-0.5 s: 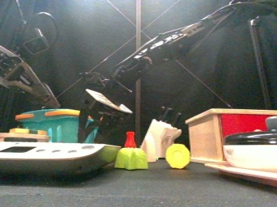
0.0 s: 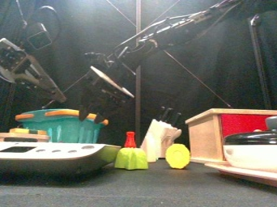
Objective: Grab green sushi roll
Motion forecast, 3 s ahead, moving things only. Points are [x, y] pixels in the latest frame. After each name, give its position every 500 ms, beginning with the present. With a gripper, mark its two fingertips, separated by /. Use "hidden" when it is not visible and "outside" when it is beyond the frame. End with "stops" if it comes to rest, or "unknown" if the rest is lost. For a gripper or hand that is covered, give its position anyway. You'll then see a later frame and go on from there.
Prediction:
left gripper: [62, 102]/[65, 100] [50, 109]/[53, 107] [38, 115]/[42, 115] [27, 123]/[30, 123] [15, 134]/[19, 134] [9, 143]/[14, 143] [9, 149]/[16, 149]
right gripper: [81, 121]/[96, 123] [100, 119]/[112, 123] [118, 118]/[129, 123] [120, 121]/[130, 125] [120, 122]/[131, 126] [120, 124]/[131, 128] [120, 126]/[131, 130]

